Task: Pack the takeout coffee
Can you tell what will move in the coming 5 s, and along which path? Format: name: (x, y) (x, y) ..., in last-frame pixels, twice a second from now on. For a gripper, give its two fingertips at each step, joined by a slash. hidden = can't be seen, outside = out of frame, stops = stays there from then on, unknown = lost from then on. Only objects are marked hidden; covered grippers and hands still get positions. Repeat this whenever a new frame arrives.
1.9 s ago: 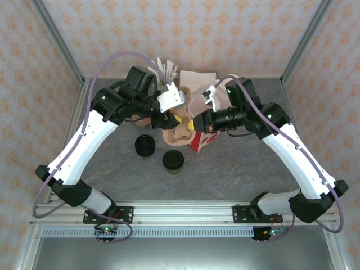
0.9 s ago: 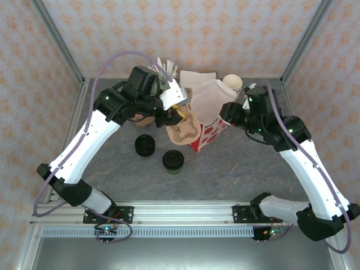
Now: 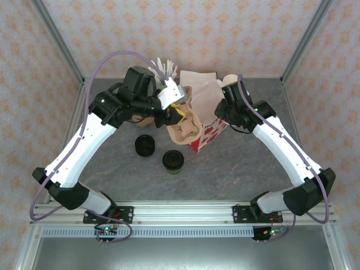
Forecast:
brown pulp cup carrier: (183, 117) (190, 120) (205, 129) (207, 133) (208, 136) (208, 137) (208, 139) (208, 141) (205, 141) (203, 142) (202, 143)
red and white paper bag: (209, 115) (218, 123) (218, 132) (214, 138) (211, 143) (211, 144) (211, 145) (211, 146) (208, 145) (205, 144) (203, 145)
robot's left gripper: (182, 109)/(184, 115) (189, 110)/(192, 116) (206, 121)/(207, 126) (208, 129)/(210, 133) (207, 132)/(209, 136) (206, 135)/(208, 139) (206, 137)/(209, 142) (207, 138)/(209, 143) (207, 141)/(209, 147) (203, 141)/(204, 147) (198, 141)/(200, 147)
robot's right gripper: (220, 110)/(226, 113) (228, 113)/(228, 113) (231, 119)/(231, 119) (229, 123)/(229, 123) (223, 130)/(223, 130) (220, 132)/(220, 132) (218, 132)/(218, 132) (221, 129)/(221, 129) (222, 127)/(222, 127) (220, 126)/(220, 126) (218, 127)/(218, 127)

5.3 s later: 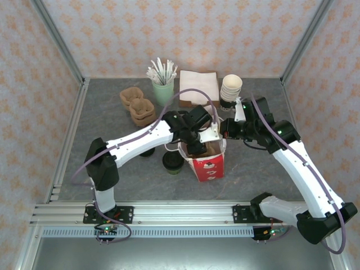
brown pulp cup carrier: (204, 144) (209, 145) (209, 145) (209, 146) (209, 145) (208, 142) (210, 140) (212, 138) (214, 137) (214, 139) (214, 140)
red and white paper bag: (205, 146) (209, 148) (209, 148) (209, 148) (211, 148) (212, 144) (213, 140) (213, 135) stops
robot's left gripper: (202, 144)/(203, 150) (207, 150)/(208, 156) (207, 151)/(208, 158) (207, 151)/(209, 161) (209, 141)/(213, 158) (208, 134)/(212, 152) (212, 121)/(219, 139) (198, 99)/(213, 117) (162, 104)/(181, 116) (155, 124)/(174, 132) (158, 145)/(176, 154)
robot's right gripper: (221, 128)/(221, 128) (226, 131)/(226, 131) (226, 131)/(226, 131) (227, 131)/(227, 131) (229, 132)/(229, 132) (234, 130)/(234, 130) (237, 131)/(237, 131) (234, 128)/(234, 128) (232, 124)/(232, 124) (229, 125)/(234, 128) (233, 116)/(245, 119)

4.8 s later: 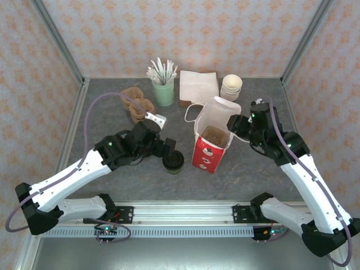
robot's left gripper: (154, 134)/(172, 141) (162, 153)/(182, 164) (161, 156)/(181, 163) (162, 155)/(180, 161) (164, 156)/(181, 162) (164, 156)/(181, 161) (164, 151)/(183, 157) (163, 156)/(183, 162) (164, 158)/(182, 163) (165, 157)/(183, 162) (166, 155)/(184, 161)
robot's right gripper: (231, 121)/(242, 125) (239, 113)/(251, 116) (240, 110)/(251, 114) (239, 109)/(250, 113) (239, 110)/(250, 113) (238, 110)/(248, 113) (237, 110)/(247, 113) (236, 111)/(246, 114) (236, 111)/(245, 114) stops

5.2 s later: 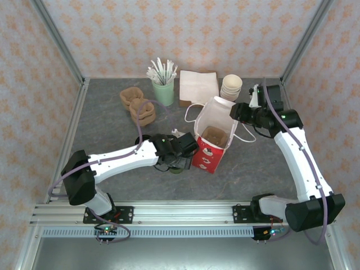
brown pulp cup carrier: (214, 140) (214, 140) (214, 140) (214, 140) (214, 140) (214, 140) (210, 140) (198, 139) (188, 137) (184, 142) (182, 145)
red and white paper bag: (215, 134) (215, 134) (215, 134) (215, 134) (215, 134) (215, 134) (213, 135) (204, 134) (191, 133) (185, 136) (181, 138)
green coffee cup with black lid: (175, 162) (175, 162) (175, 162) (175, 162) (175, 163) (175, 162) (173, 160) hidden (165, 119) (168, 117) (172, 116)
robot's left gripper: (167, 155)/(185, 160) (168, 155)/(186, 160) (167, 156)/(185, 162) (169, 157)/(183, 161) (169, 157)/(183, 161) (169, 157)/(183, 161) (161, 149)/(176, 152) (151, 125)/(167, 129) (144, 110)/(161, 114) (146, 109)/(164, 114) (158, 110)/(174, 115)
robot's right gripper: (233, 112)/(242, 115) (233, 112)/(242, 115) (232, 112)/(241, 115) (232, 113)/(241, 115) (232, 113)/(241, 115) (231, 113)/(240, 115) (230, 117)/(235, 119) (221, 116)/(222, 116) (207, 116)/(208, 116) (199, 119)/(202, 121) (205, 97)/(216, 102)

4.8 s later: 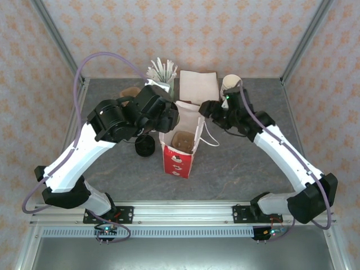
brown pulp cup carrier: (182, 145) (182, 145) (182, 145) (182, 146) (180, 147) (177, 150) stops
red and white paper bag: (181, 138) (181, 138) (181, 138) (181, 139) (178, 141) (175, 142) (172, 143) (173, 143) (173, 143) stops
green coffee cup with black lid: (169, 116) (175, 117) (178, 120) (179, 125) (179, 127) (178, 129) (178, 131) (178, 132) stops
robot's left gripper: (155, 110)/(172, 114) (166, 109)/(181, 114) (166, 114)/(181, 118) (167, 117)/(182, 122) (166, 127)/(180, 132) (167, 128)/(181, 132) (167, 125)/(181, 130) (168, 128)/(181, 132) (169, 128)/(181, 133) stops
robot's right gripper: (201, 110)/(211, 117) (192, 95)/(200, 96) (191, 101)/(198, 100) (186, 107)/(191, 105) (184, 115)/(184, 115) (184, 113)/(184, 113) (182, 114)/(182, 114) (181, 112)/(181, 112) (181, 111)/(181, 111) (182, 110)/(182, 110) (183, 108)/(183, 108)

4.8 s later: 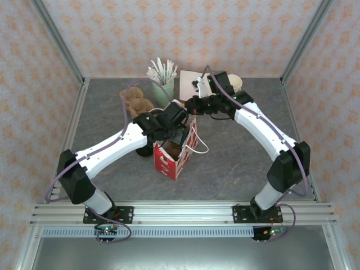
brown pulp cup carrier: (175, 150) (175, 147) (175, 146) (176, 145) hidden hidden hidden hidden hidden hidden (178, 141)
red and white paper bag: (175, 142) (176, 141) (176, 140) (177, 139) (178, 138) (177, 138) (177, 138) (177, 138) (177, 136) stops
robot's left gripper: (170, 129)/(183, 134) (172, 128)/(184, 133) (173, 128)/(185, 132) (173, 127)/(185, 132) (174, 127)/(186, 131) (175, 127)/(187, 131) (175, 128)/(187, 132) (175, 127)/(188, 131) (173, 123)/(189, 128) stops
robot's right gripper: (183, 109)/(183, 109) (185, 106)/(185, 106) (186, 106)/(186, 106) (187, 105)/(187, 105) (189, 106)/(189, 106) (192, 107)/(192, 107) (193, 108)/(193, 108) (193, 108)/(193, 108) (191, 103)/(191, 103) stops

